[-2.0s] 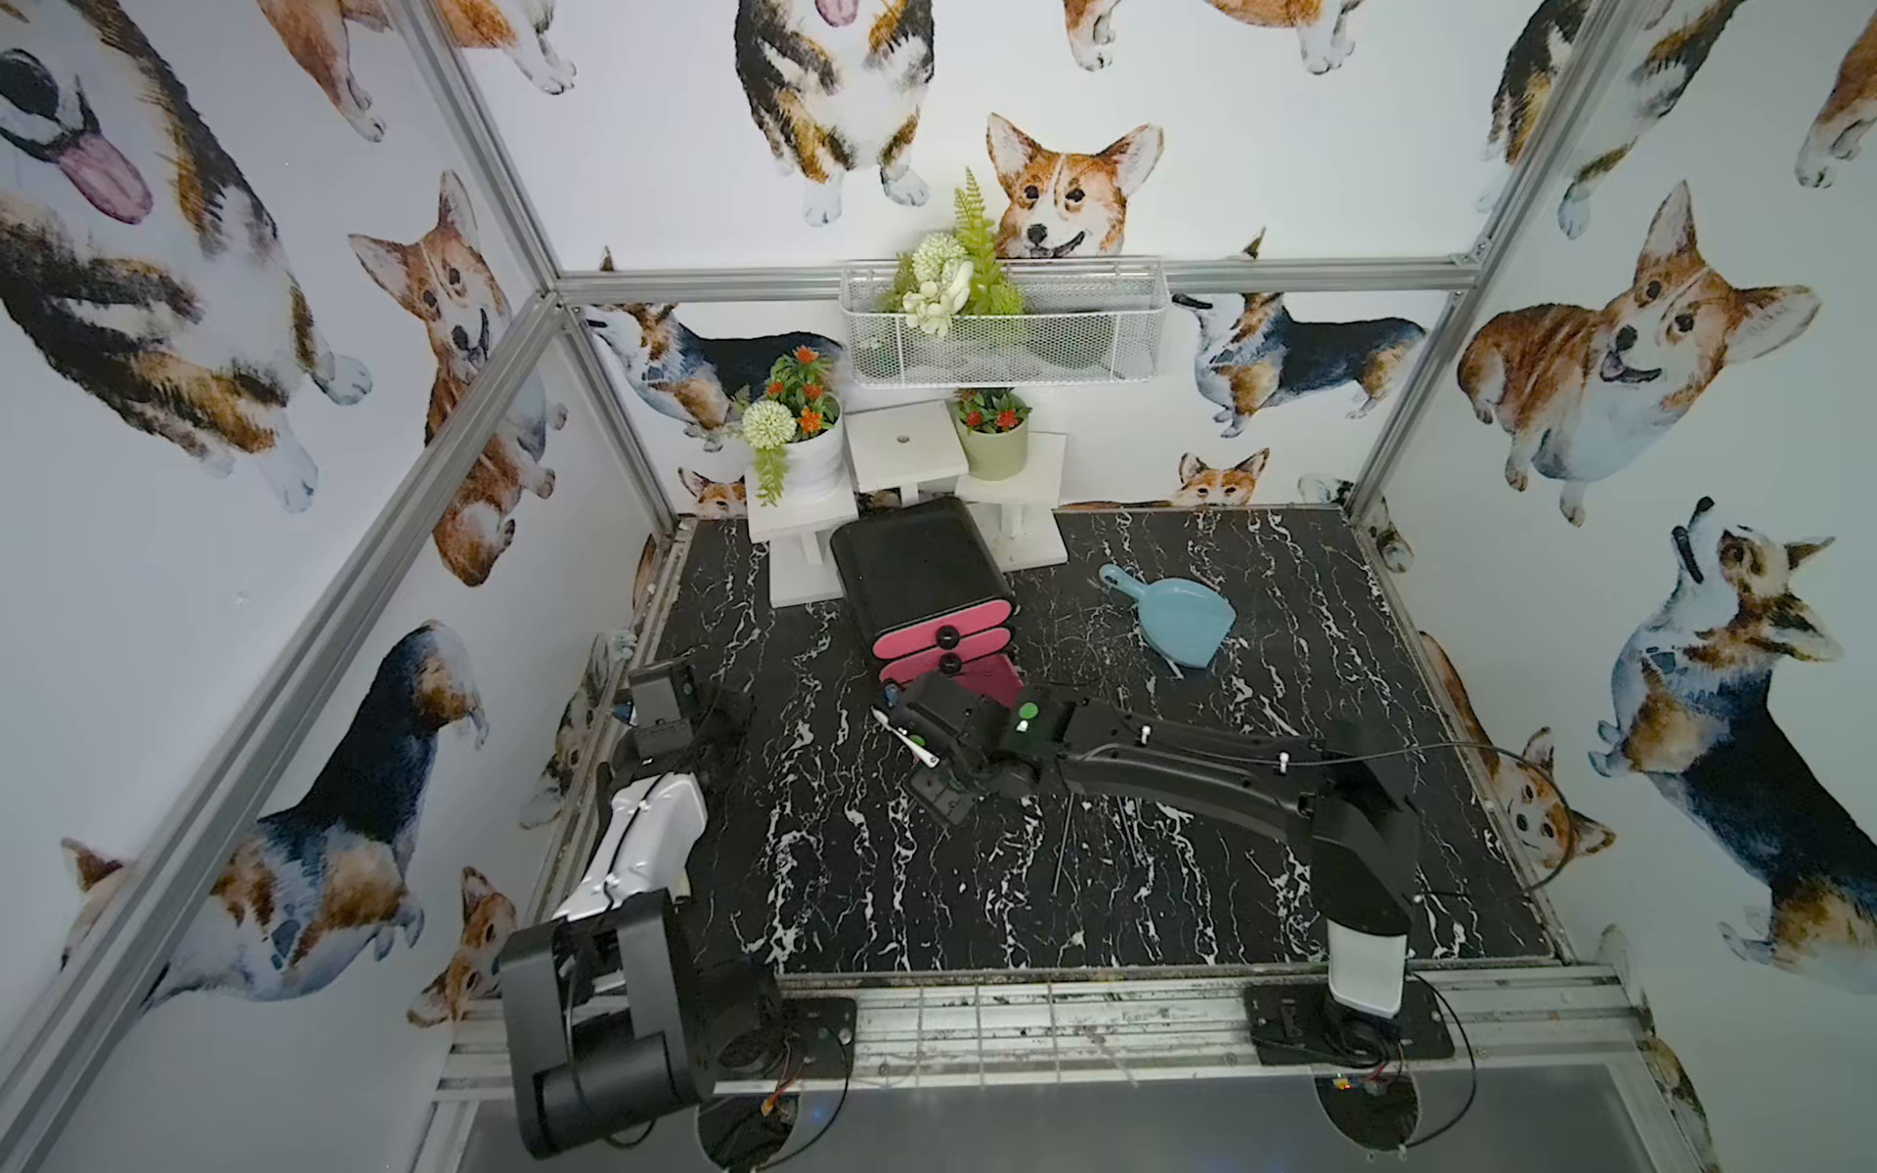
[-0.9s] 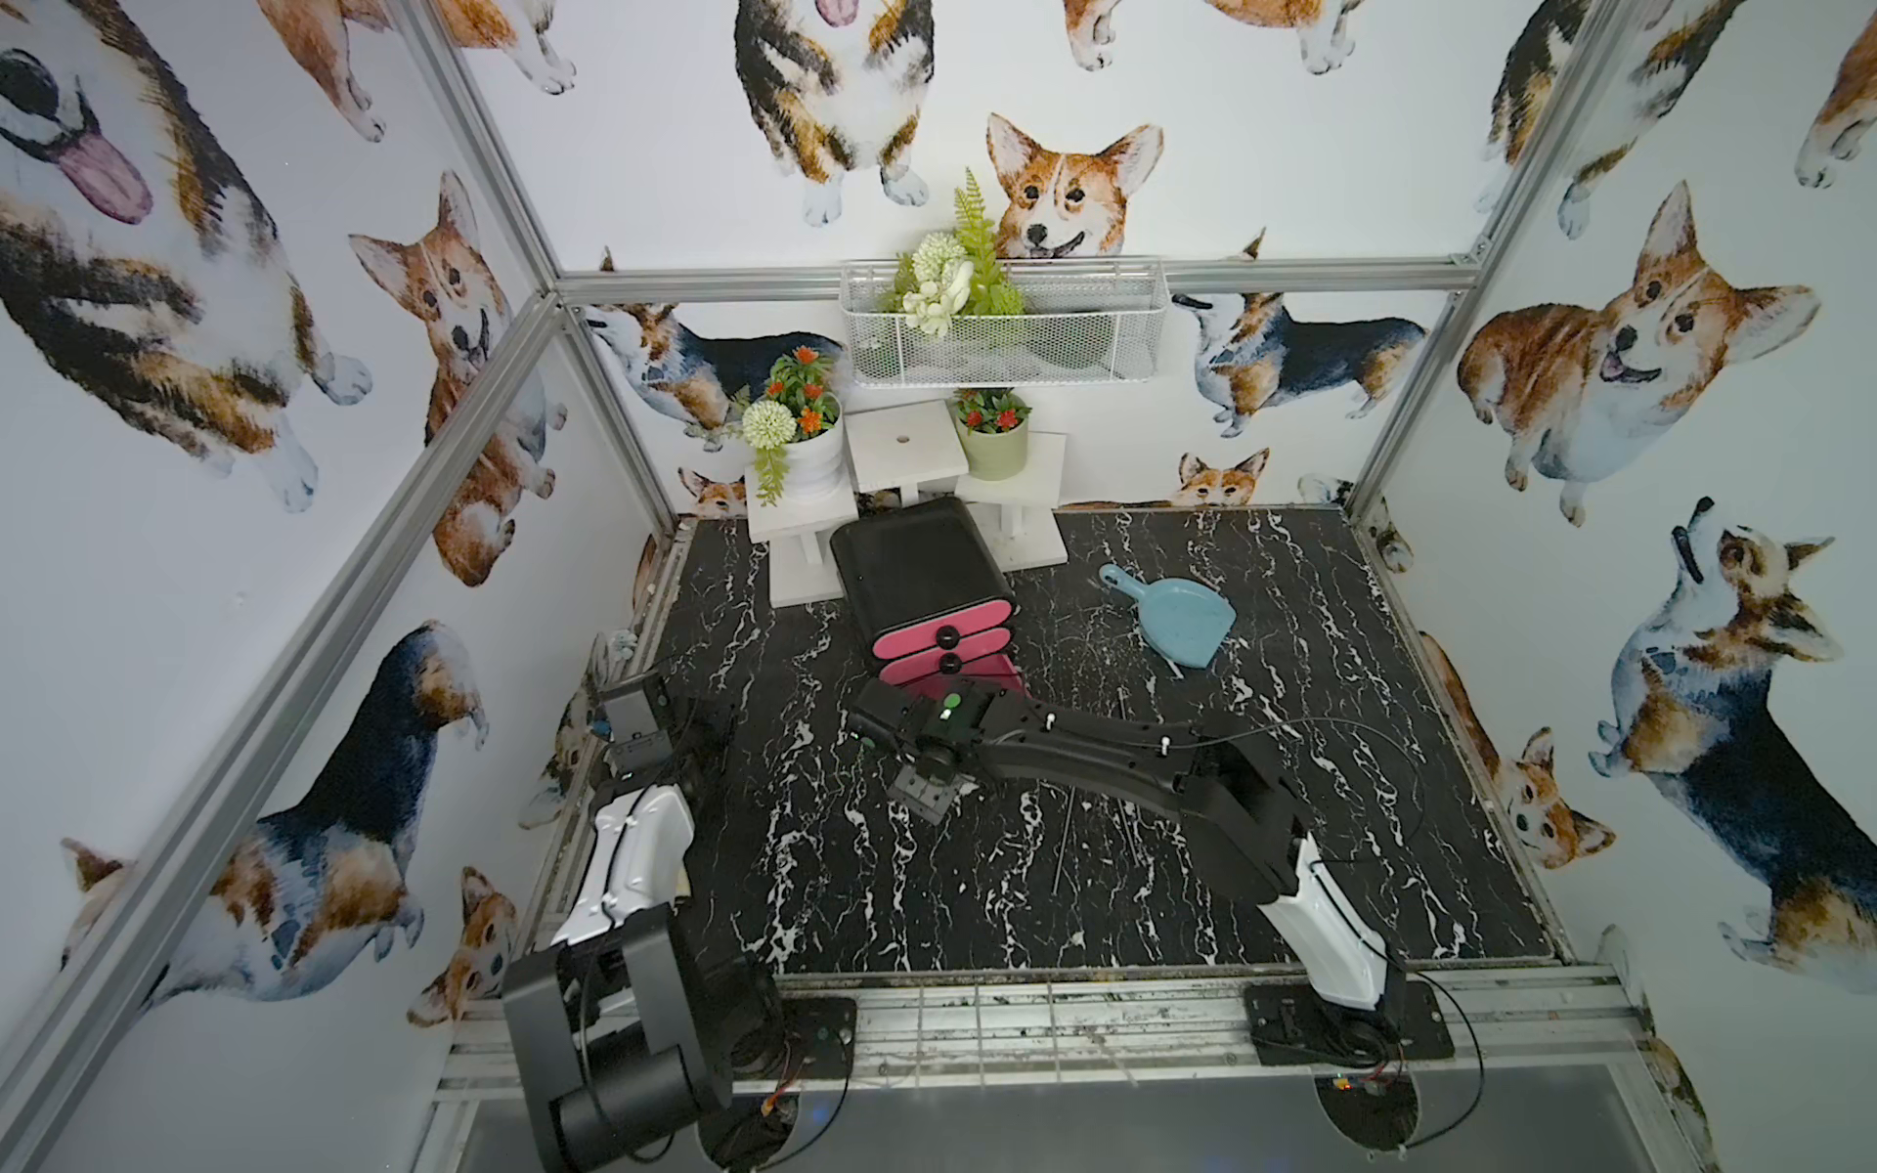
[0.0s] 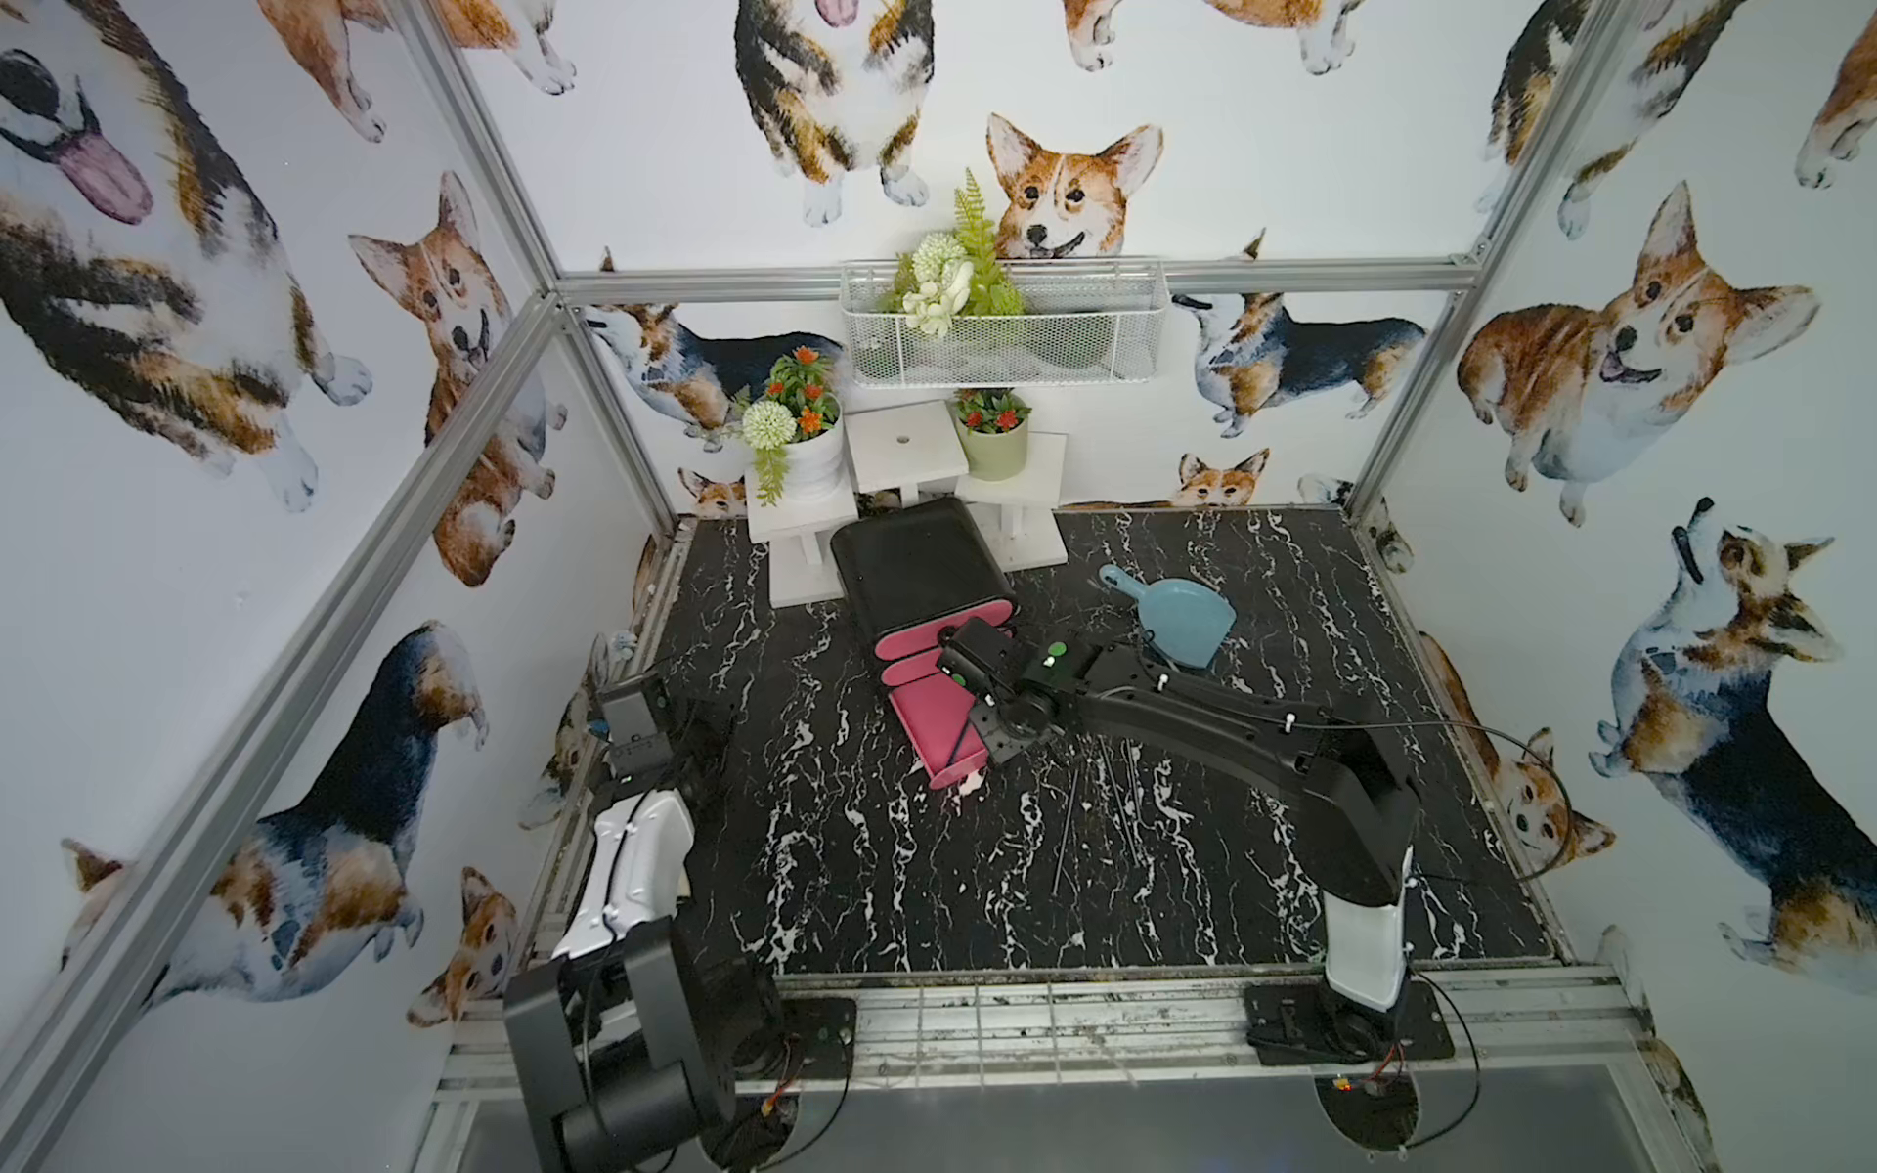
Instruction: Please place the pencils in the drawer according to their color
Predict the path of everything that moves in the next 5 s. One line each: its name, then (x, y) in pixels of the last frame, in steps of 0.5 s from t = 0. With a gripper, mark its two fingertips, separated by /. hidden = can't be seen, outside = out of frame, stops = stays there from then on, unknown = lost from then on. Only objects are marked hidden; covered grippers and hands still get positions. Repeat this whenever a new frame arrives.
black pencil: (1123, 762) (1123, 762) (1123, 762) (1123, 762) (1116, 754) (1074, 720) (1013, 713) (1000, 713) (1003, 710) (1002, 705) (990, 698)
right gripper: (974, 733)/(988, 721) (1019, 743)/(1038, 735) (1064, 753)/(1088, 749) (1109, 762)/(1138, 762) (1112, 762)/(1122, 761) (1075, 738)/(1080, 729) (1016, 731)/(1018, 723) (1000, 718)/(1003, 710) (1000, 714)/(1003, 705) (999, 701)/(1002, 692) (993, 689)/(997, 680)

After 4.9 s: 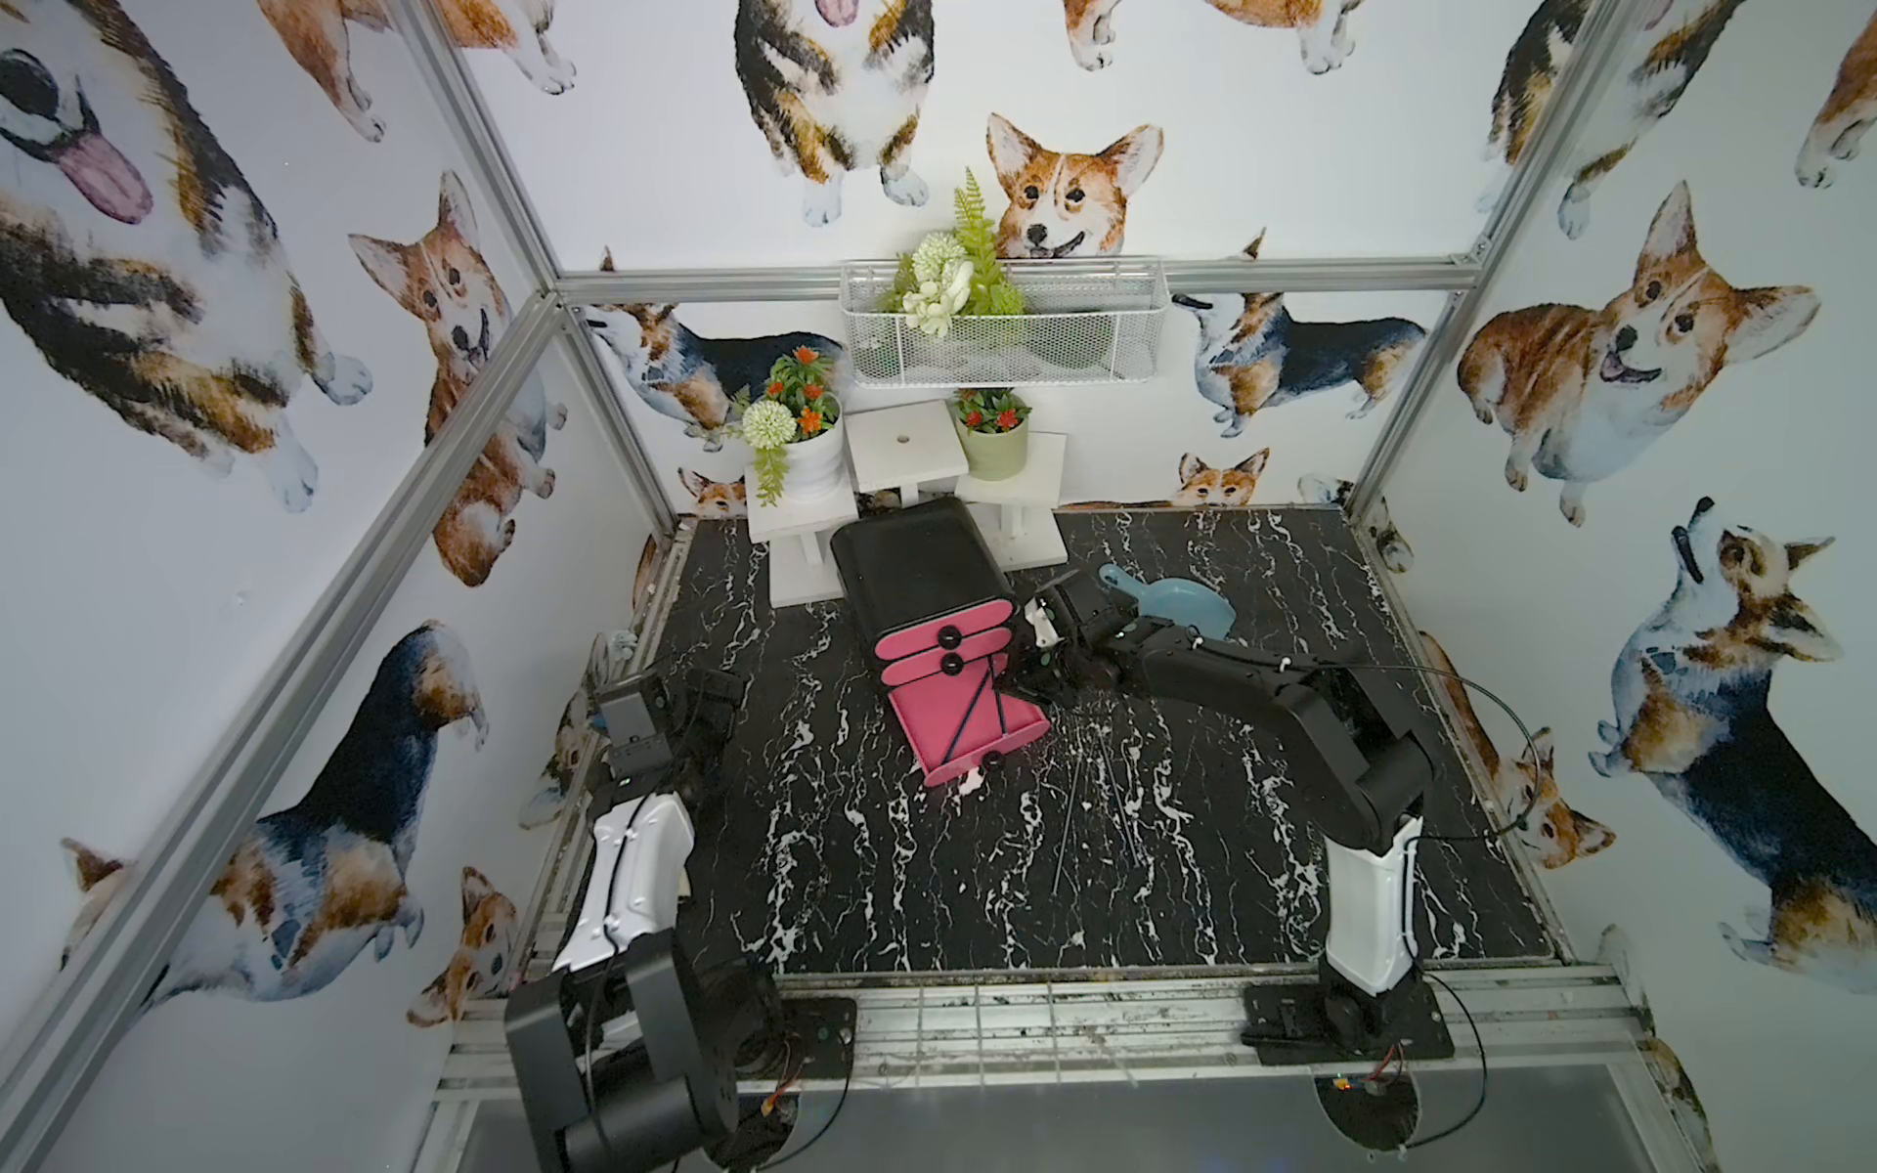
black pencil: (997, 695) (942, 718) stops
black pencil: (1132, 818) (1132, 818) (1132, 818) (1132, 818) (1132, 818) (1097, 788) (1017, 742) (987, 723) (990, 711) (980, 708) (962, 712)
right gripper: (994, 689)/(997, 680) (982, 689)/(994, 674) (1067, 701)/(1079, 686) (1114, 804)/(1141, 805) (1125, 823)/(1139, 824) (1093, 799)/(1102, 794) (1022, 772)/(1028, 763) (989, 754)/(995, 745) (989, 734)/(995, 725) (992, 729)/(1000, 722) (1026, 771)/(1042, 770)

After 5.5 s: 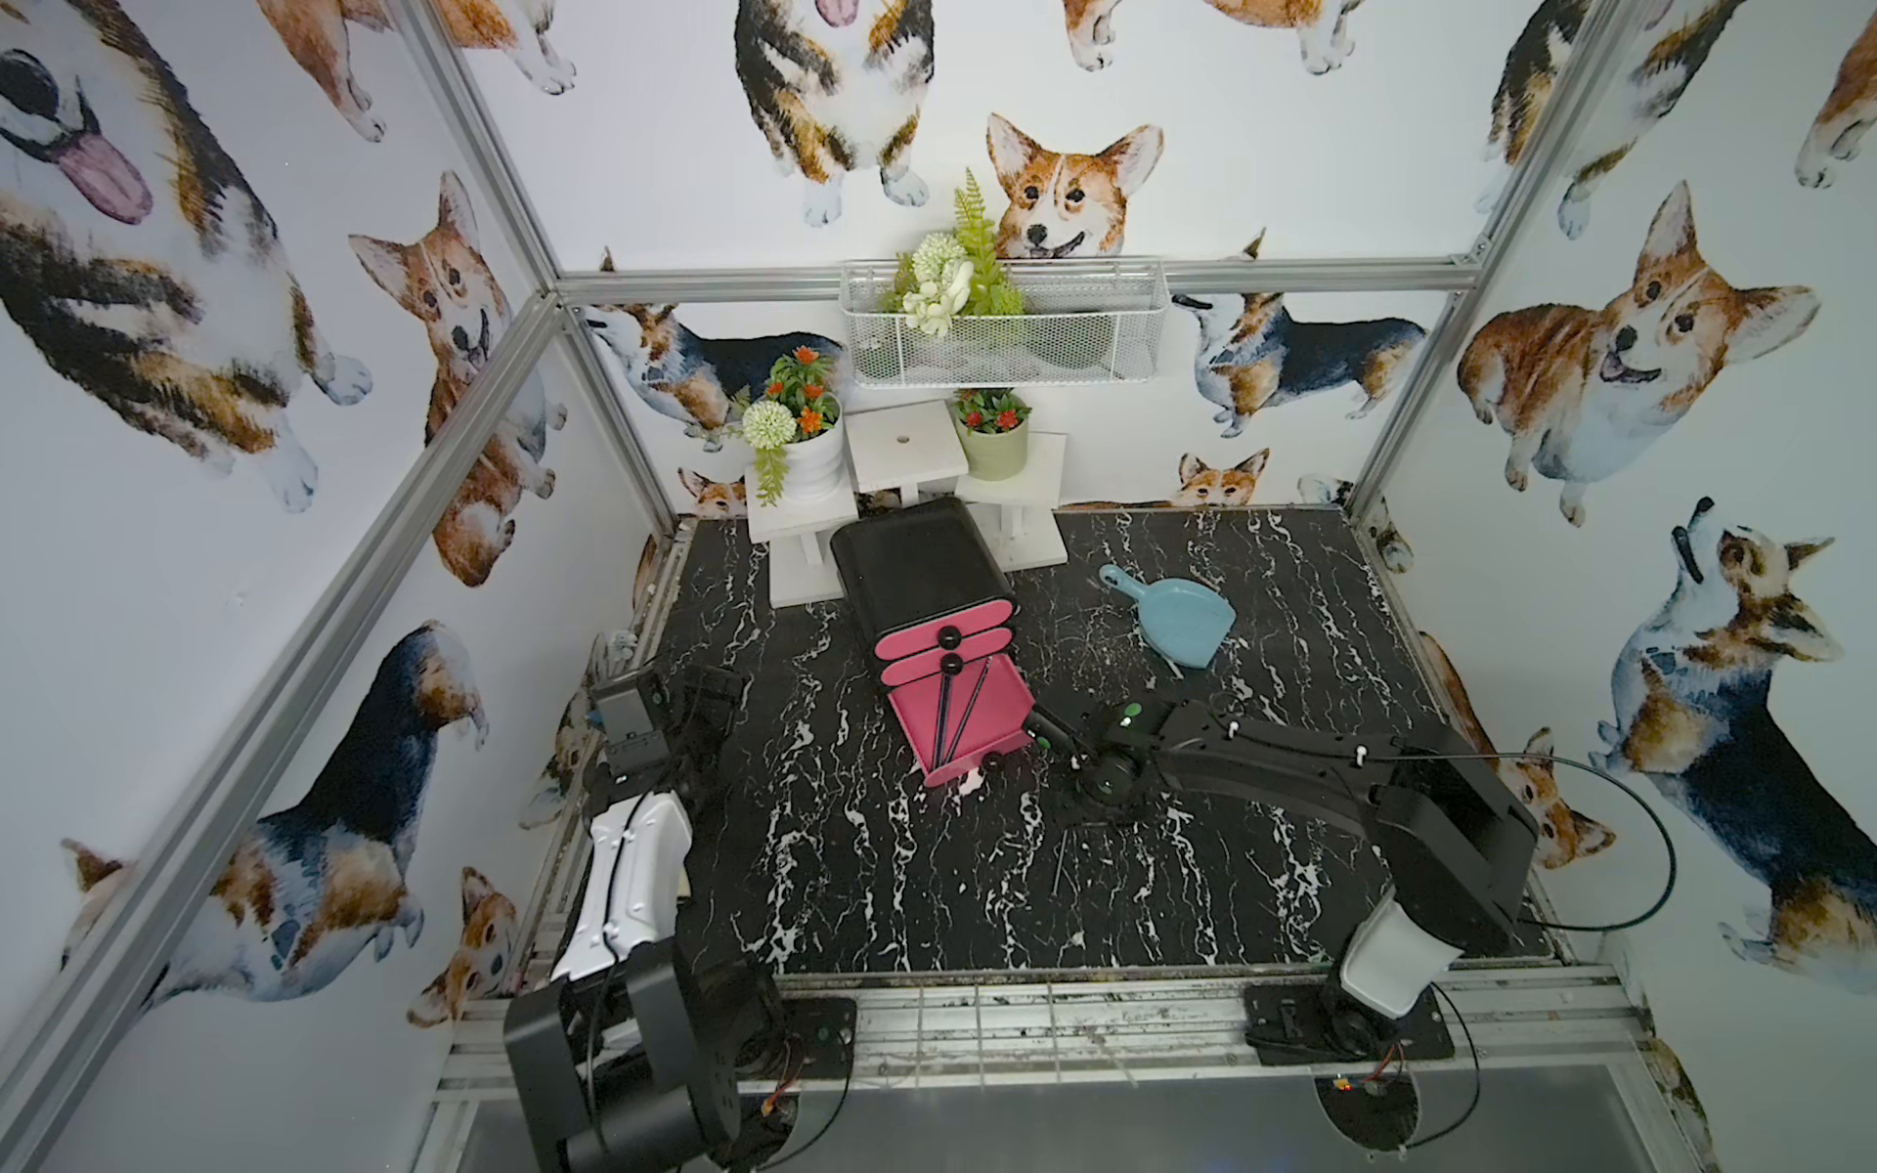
black pencil: (1079, 830) (1079, 830) (1079, 830) (1062, 802) (1008, 759) (983, 739) (980, 720) (975, 713) (969, 713) (956, 710) (946, 712)
right gripper: (1059, 809)/(1082, 815) (1059, 826)/(1086, 830) (1066, 836)/(1087, 837) (1058, 813)/(1068, 809) (1010, 784)/(1016, 776) (983, 764)/(989, 755) (980, 731)/(985, 723) (975, 724)/(978, 716) (964, 722)/(970, 713) (953, 712)/(956, 703) (936, 721)/(946, 703)

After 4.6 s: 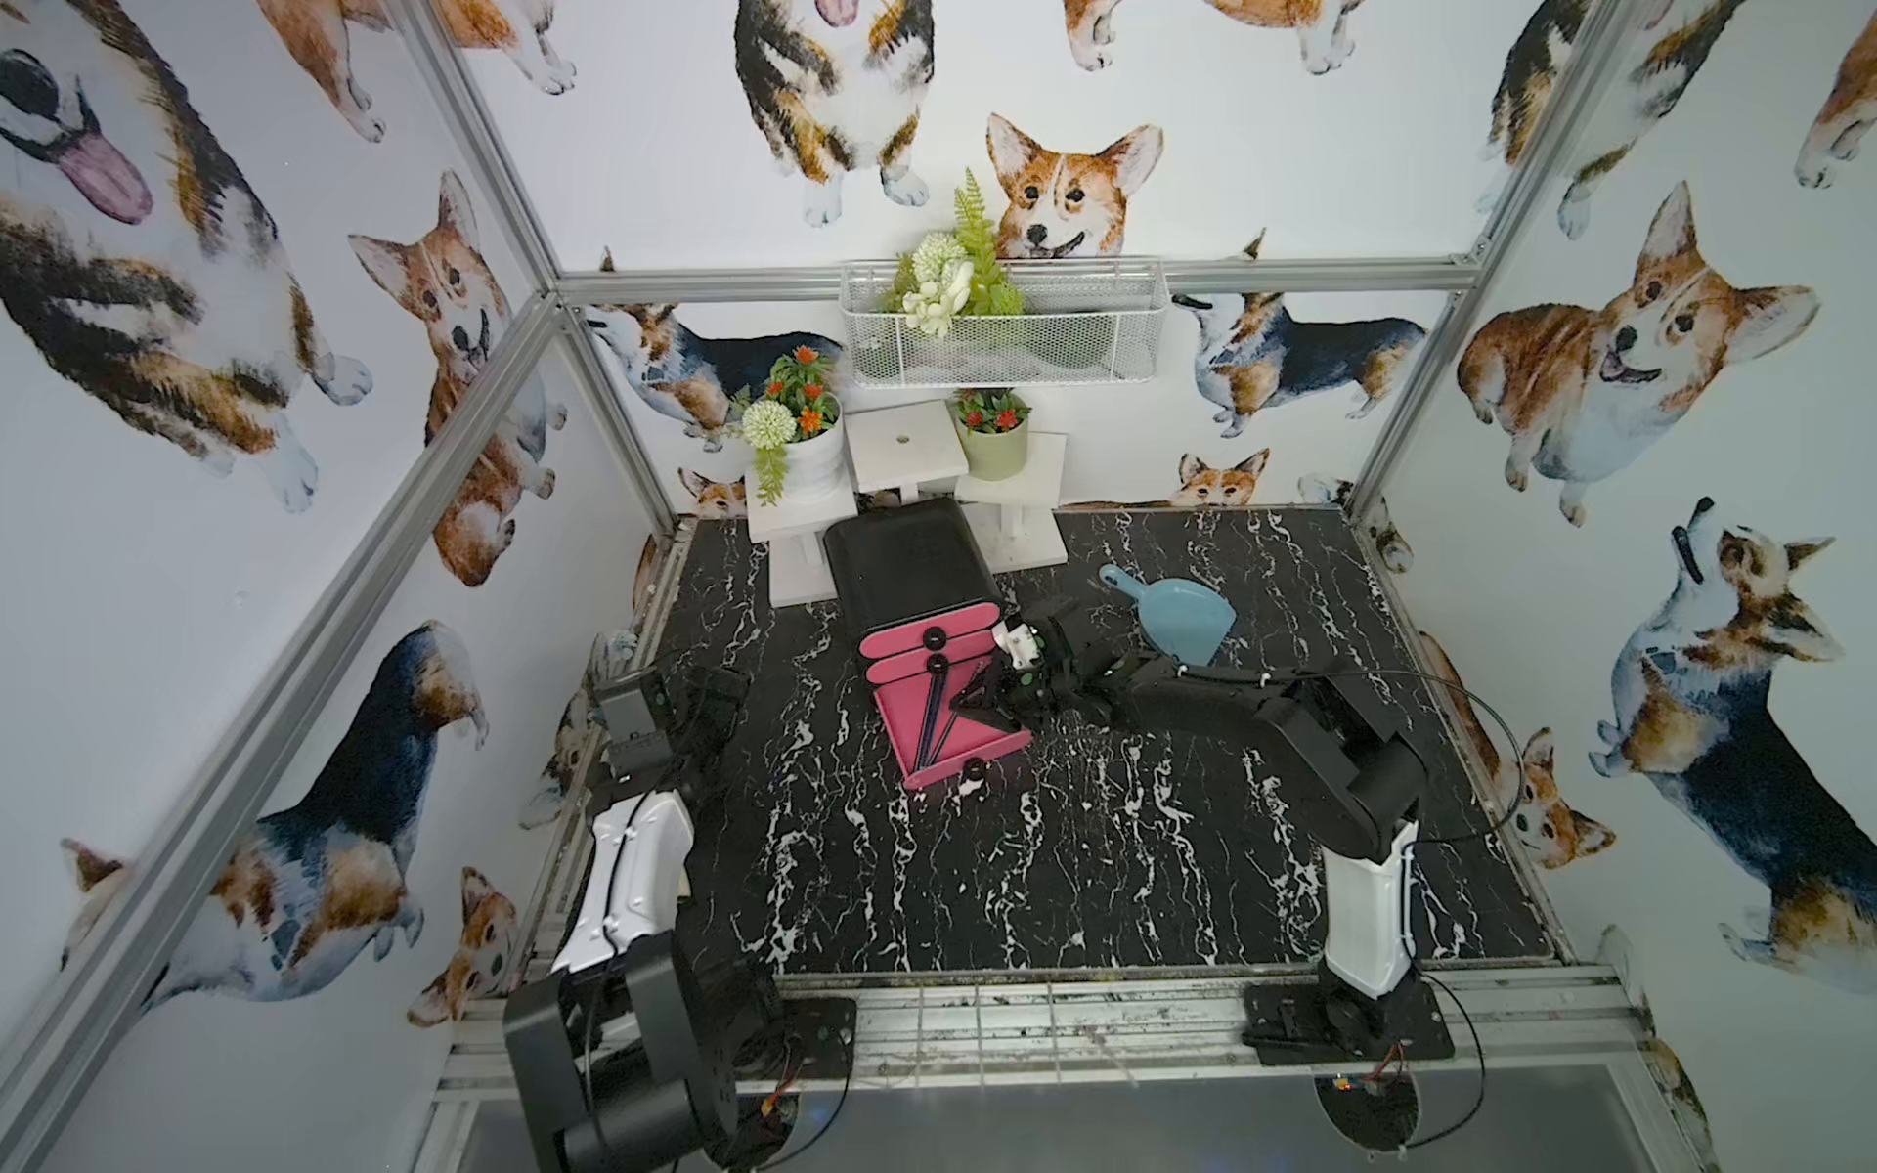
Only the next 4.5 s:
pink drawer: (950, 718) (950, 718) (950, 718) (945, 704) (929, 660) (921, 640) stops
left gripper: (736, 674)/(745, 692) (736, 674)/(745, 692) (736, 672)/(745, 689) (736, 671)/(745, 689) (736, 669)/(745, 687) (736, 669)/(745, 686) (734, 664)/(745, 681) (741, 681)/(755, 698) (770, 692)/(784, 712) (792, 718)/(804, 736)
right gripper: (950, 710)/(953, 701) (933, 724)/(944, 704) (988, 780)/(994, 768) (964, 762)/(970, 753) (960, 714)/(966, 705) (957, 695)/(962, 687) (1007, 705)/(1015, 691) (1203, 666)/(1217, 646) (1250, 685)/(1265, 664) (1247, 713)/(1261, 692)

